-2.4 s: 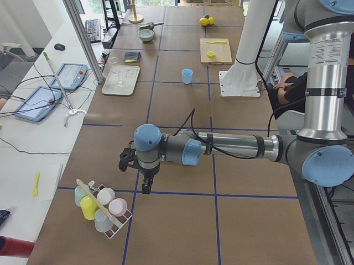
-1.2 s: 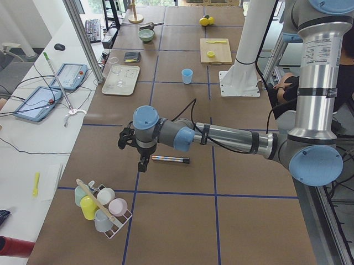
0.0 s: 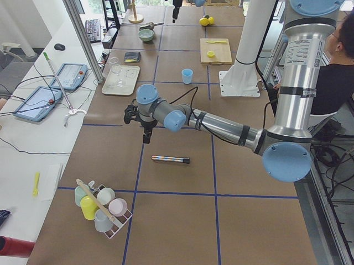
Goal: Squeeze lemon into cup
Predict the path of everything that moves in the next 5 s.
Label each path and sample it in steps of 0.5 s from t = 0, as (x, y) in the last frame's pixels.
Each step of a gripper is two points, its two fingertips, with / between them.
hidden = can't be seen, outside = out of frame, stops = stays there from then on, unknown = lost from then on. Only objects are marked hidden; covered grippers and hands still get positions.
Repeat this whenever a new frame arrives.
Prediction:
robot's right gripper: (173, 23)/(175, 20) (182, 36)/(183, 32) (194, 48)/(194, 43) (203, 54)/(202, 48) (207, 57)/(206, 50) (210, 58)/(209, 52) stops

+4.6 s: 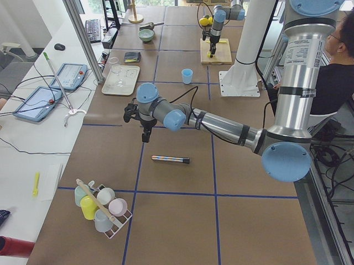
yellow lemon slice: (211, 54) (211, 53) (209, 51) (207, 49) (203, 49) (189, 59) (181, 66) hidden hidden hidden hidden
robot's left gripper: (147, 141)/(151, 126) (147, 141)/(151, 126) (147, 141)/(151, 126) (147, 142)/(151, 127) (147, 142)/(151, 127) (146, 143)/(150, 128) (145, 144)/(149, 129) (144, 146)/(148, 131) stops
robot's right gripper: (211, 58)/(210, 53) (211, 55)/(210, 52) (210, 53)/(210, 50) (209, 50)/(209, 47) (202, 49)/(203, 47) (187, 59)/(188, 56) (179, 69)/(181, 65) (183, 71)/(184, 67) (187, 70)/(189, 66) (188, 71)/(189, 65) (185, 67)/(188, 60)

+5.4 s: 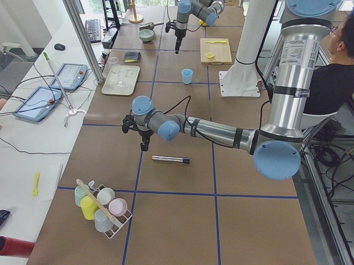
steel muddler with black tip: (170, 160) (170, 160) (170, 160) (170, 160) (170, 160) (170, 159) (160, 139) (150, 119) (151, 97) (154, 73) (163, 58)
robot's left gripper: (147, 150)/(150, 135) (155, 161)/(158, 146) (164, 160)/(166, 146) (166, 163)/(168, 149) (165, 166)/(168, 153) (167, 163)/(168, 158) (161, 152)/(163, 148) (145, 124)/(147, 120) (141, 91)/(143, 88) (149, 73)/(151, 69) (158, 58)/(160, 54)
robot's right gripper: (176, 54)/(178, 47) (168, 36)/(168, 29) (167, 24)/(166, 18) (167, 21)/(166, 15) (167, 21)/(166, 15) (167, 21)/(166, 15) (167, 19)/(166, 13) (169, 14)/(168, 8) (174, 7)/(174, 1) (176, 4)/outside (175, 2)/outside

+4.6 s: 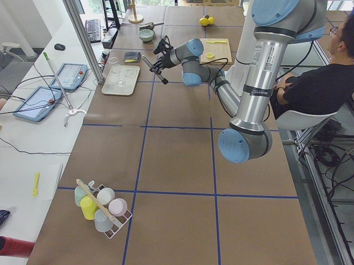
steel muddler with black tip: (155, 70) (164, 56) (172, 55) (179, 56) (183, 54) (184, 52) (184, 51) (182, 54) (179, 58) (179, 61) (180, 64)
robot's left gripper: (150, 71)/(152, 67) (160, 56)/(161, 52) (169, 54)/(171, 51) (176, 56)/(177, 53) (180, 54)/(181, 52) (180, 53)/(182, 50) (181, 50)/(183, 48) (178, 53)/(180, 51) (176, 58)/(177, 55) (176, 59)/(178, 57) (176, 62)/(177, 60)

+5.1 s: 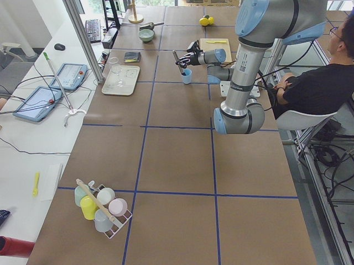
steel muddler with black tip: (180, 65) (179, 62) (177, 58) (171, 52) (160, 71) (158, 93) (163, 113) (168, 126) (171, 131) (173, 135) (174, 137)
robot's left gripper: (176, 64)/(177, 61) (175, 65)/(177, 62) (175, 57)/(177, 54) (167, 50)/(170, 48) (153, 71)/(156, 69) (151, 95)/(153, 92) (158, 116)/(160, 113) (165, 130)/(165, 127) (168, 140)/(168, 136) (169, 140)/(169, 137) (172, 141)/(172, 138)

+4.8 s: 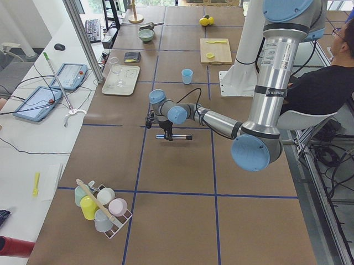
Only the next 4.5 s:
robot's left gripper: (171, 141)/(171, 137) (173, 142)/(173, 138) (172, 145)/(173, 134) (160, 138)/(162, 125) (139, 146)/(145, 132) (141, 175)/(148, 158) (144, 184)/(151, 166) (147, 184)/(153, 165) (150, 187)/(156, 168) (150, 187)/(156, 168)

